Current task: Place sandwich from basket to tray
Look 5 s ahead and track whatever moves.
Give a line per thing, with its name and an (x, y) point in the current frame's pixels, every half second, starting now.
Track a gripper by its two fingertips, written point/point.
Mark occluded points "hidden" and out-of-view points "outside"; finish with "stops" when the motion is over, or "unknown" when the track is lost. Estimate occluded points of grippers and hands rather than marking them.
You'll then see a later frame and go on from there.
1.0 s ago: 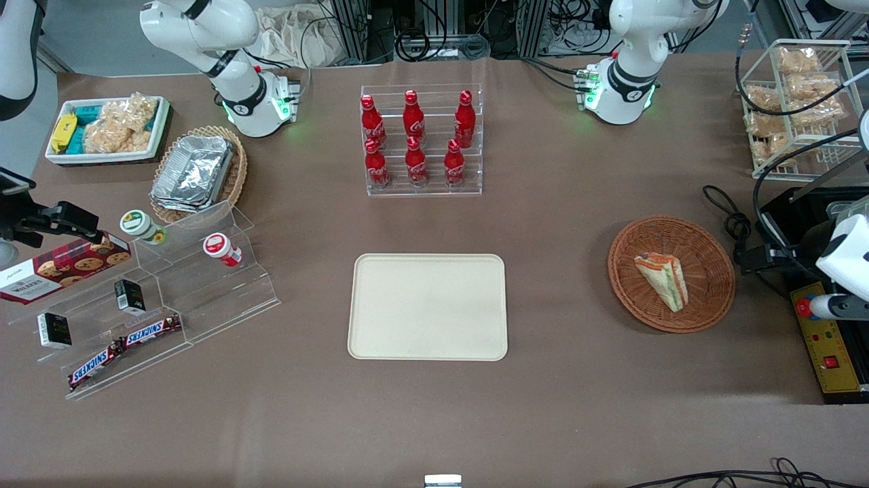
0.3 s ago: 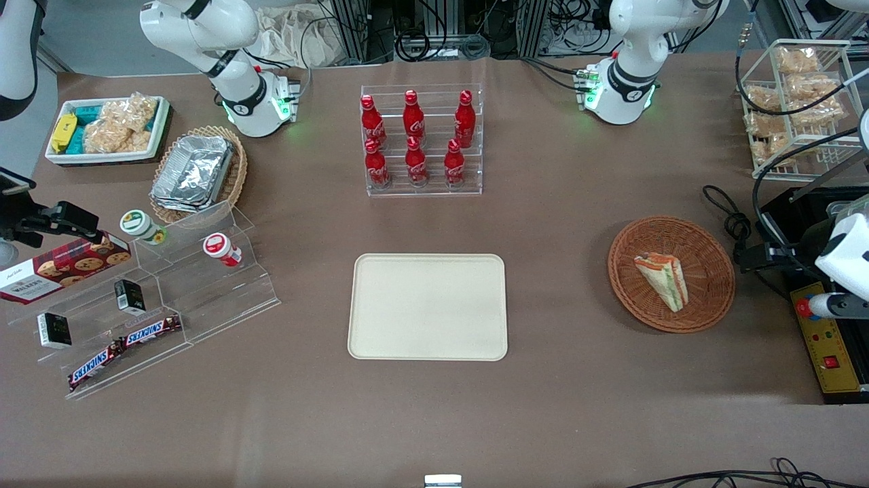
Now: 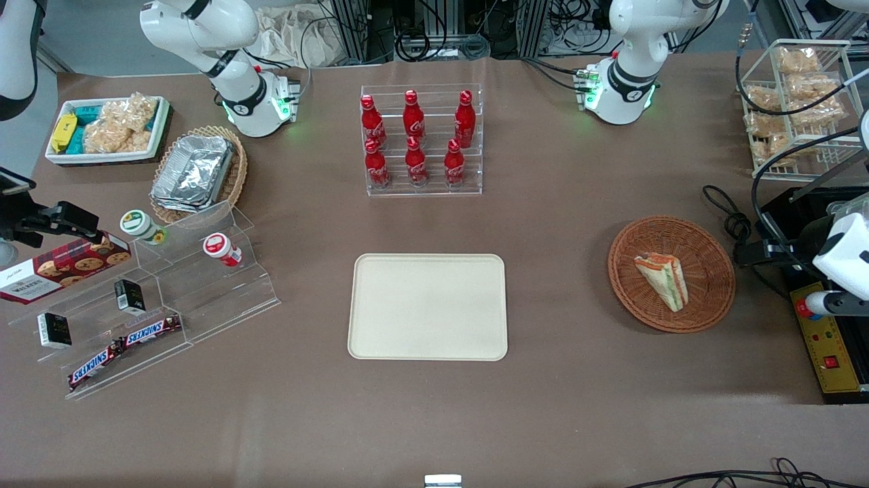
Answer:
wrapped triangular sandwich: (663, 279) (663, 279) (663, 279) (663, 279) (663, 279) (666, 278) (688, 268) (680, 275) hidden hidden hidden
gripper: (741, 272)/(797, 271) (718, 280)/(768, 279) (676, 289)/(716, 280) (662, 288)/(695, 274) (661, 298)/(690, 282) (666, 290)/(675, 286) (703, 283)/(710, 279) (661, 291)/(668, 289) (512, 300)/(518, 301) (475, 297)/(481, 298) (466, 301)/(491, 305)

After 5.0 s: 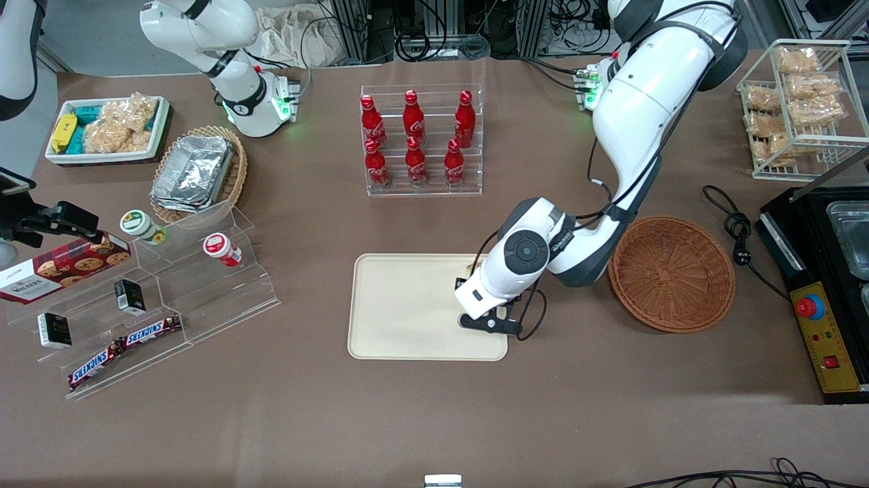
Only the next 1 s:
gripper: (466, 301)/(491, 305) (531, 294)/(577, 295) (655, 278)/(710, 279)

